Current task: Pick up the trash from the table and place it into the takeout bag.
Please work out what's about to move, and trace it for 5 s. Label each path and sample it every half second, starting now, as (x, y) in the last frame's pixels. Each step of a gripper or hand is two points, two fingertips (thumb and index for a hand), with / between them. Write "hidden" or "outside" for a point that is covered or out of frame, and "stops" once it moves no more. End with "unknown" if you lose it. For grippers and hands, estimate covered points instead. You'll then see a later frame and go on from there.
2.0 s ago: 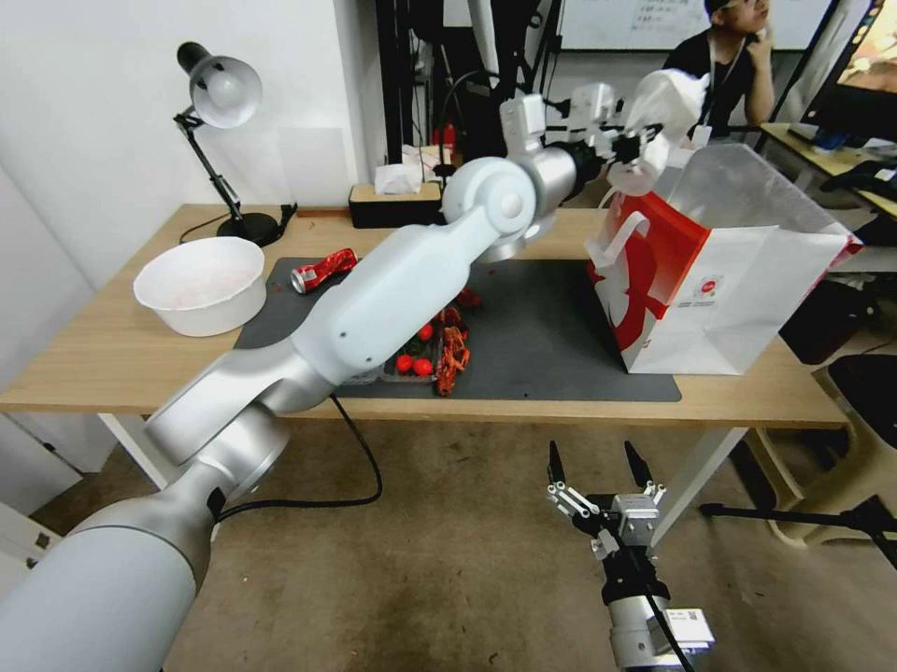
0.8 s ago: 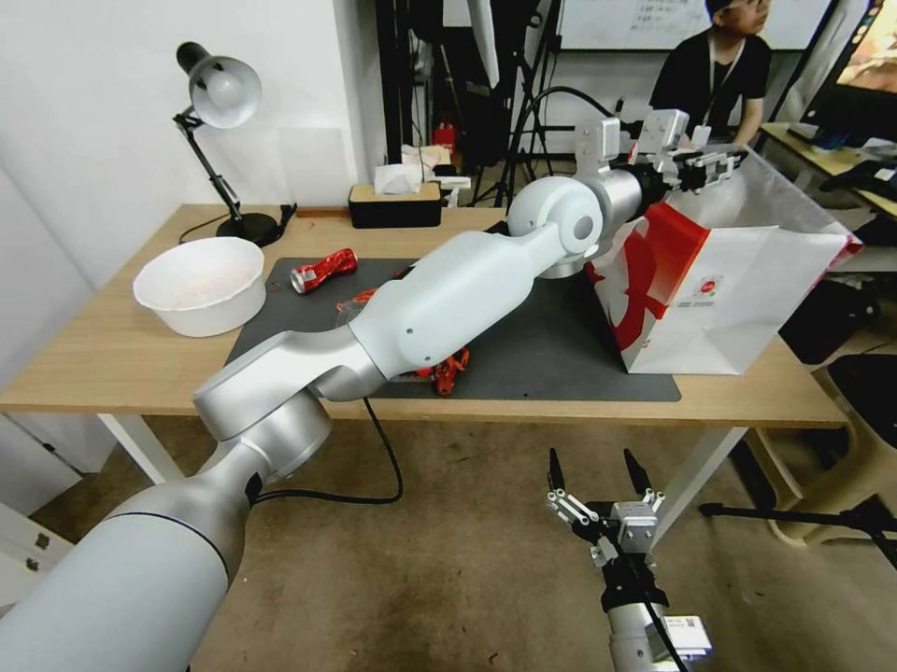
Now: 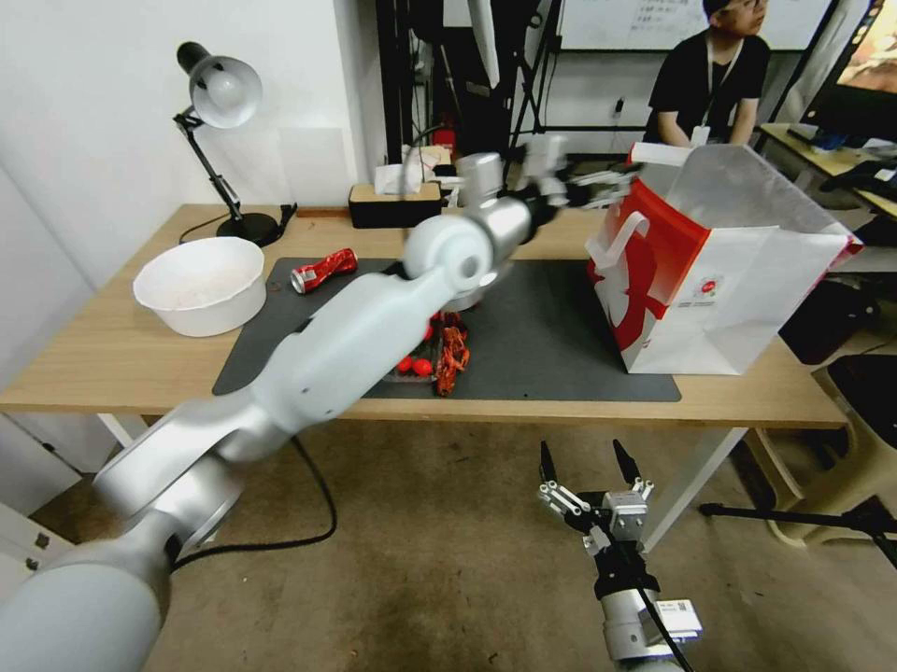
crushed red soda can: (324, 270) (324, 270) (324, 270) (324, 270) (324, 270) (324, 270) (324, 270) (324, 270) (324, 270) (338, 259) (352, 247)
hand on the left: outside outside outside outside (724, 111)/(733, 121) (721, 59)/(728, 61) (719, 43)/(724, 38) (716, 37)/(719, 28) (706, 66)/(712, 73) (712, 50)/(716, 52) (717, 34)/(720, 31)
hand on the right: outside outside outside outside outside (739, 69)/(734, 76) (753, 52)/(750, 49) (763, 42)/(760, 36) (750, 64)/(743, 74) (757, 50)/(751, 54) (764, 36)/(760, 34)
robot's left gripper: (573, 165)/(636, 164) (420, 238)/(473, 250) (310, 303)/(370, 311) (265, 335)/(331, 334) (260, 334)/(326, 332) (299, 290)/(357, 302) (316, 233)/(367, 253) (330, 235)/(373, 261) (317, 244)/(356, 272) (312, 247)/(351, 275) (315, 264)/(334, 278)

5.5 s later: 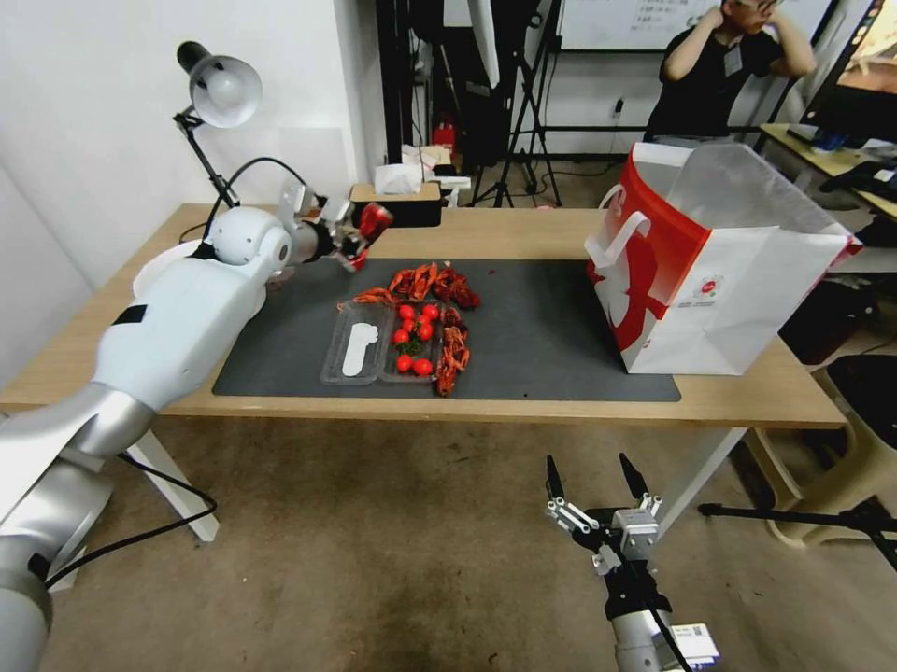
crushed red soda can: (366, 235) (498, 157) (685, 91) (762, 130) (740, 174) hidden hidden hidden hidden hidden hidden
hand on the left: (722, 18)/(725, 10) (716, 11)/(719, 3) (712, 10)/(716, 3) outside (711, 101)/(716, 111) (718, 86)/(724, 93) (726, 72)/(732, 75) (730, 56)/(736, 55) (729, 38)/(732, 32) (722, 27)/(724, 19) (714, 20)/(716, 13)
hand on the right: (771, 22)/(768, 14) (757, 13)/(753, 4) (757, 11)/(751, 4) (740, 99)/(733, 111) (736, 104)/(726, 113) (743, 88)/(734, 97) (750, 72)/(742, 81) (756, 56)/(750, 61) (759, 40)/(758, 35) (768, 29)/(765, 21) (771, 25)/(766, 16)
robot's left gripper: (343, 256)/(349, 258) (496, 163)/(502, 164) (641, 110)/(649, 111) (731, 86)/(740, 87) (748, 157)/(776, 164) (697, 159)/(758, 178) (559, 173)/(610, 199) (406, 190)/(459, 213) (327, 238)/(385, 259) (266, 322)/(330, 332) (230, 398)/(297, 399)
robot's right gripper: (622, 453)/(552, 456) (623, 455)/(552, 456) (624, 455)/(554, 455) (625, 457)/(554, 457) (623, 463)/(553, 463) (621, 462)/(552, 463) (614, 458)/(547, 459) (610, 459)/(542, 461) (608, 460)/(541, 464) (610, 460)/(542, 464) (608, 435)/(539, 443)

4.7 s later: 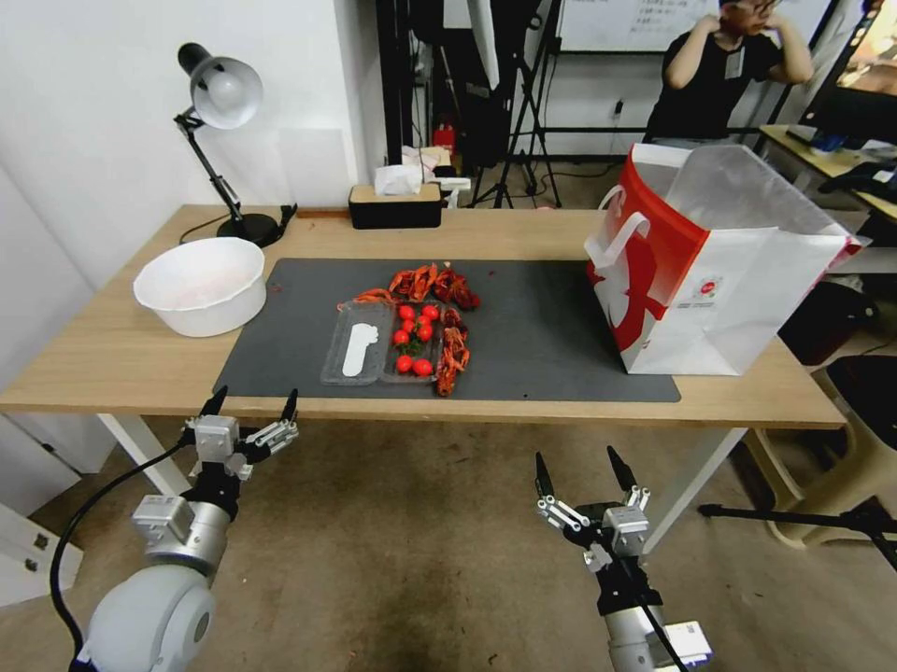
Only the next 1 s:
hand on the left: (718, 25)/(720, 17) (712, 17)/(713, 10) (706, 9)/(706, 3)
robot's left gripper: (231, 380)/(298, 384) (232, 420)/(297, 419) (229, 422)/(294, 420)
robot's right gripper: (612, 454)/(543, 458) (606, 417)/(540, 425) (609, 415)/(543, 420)

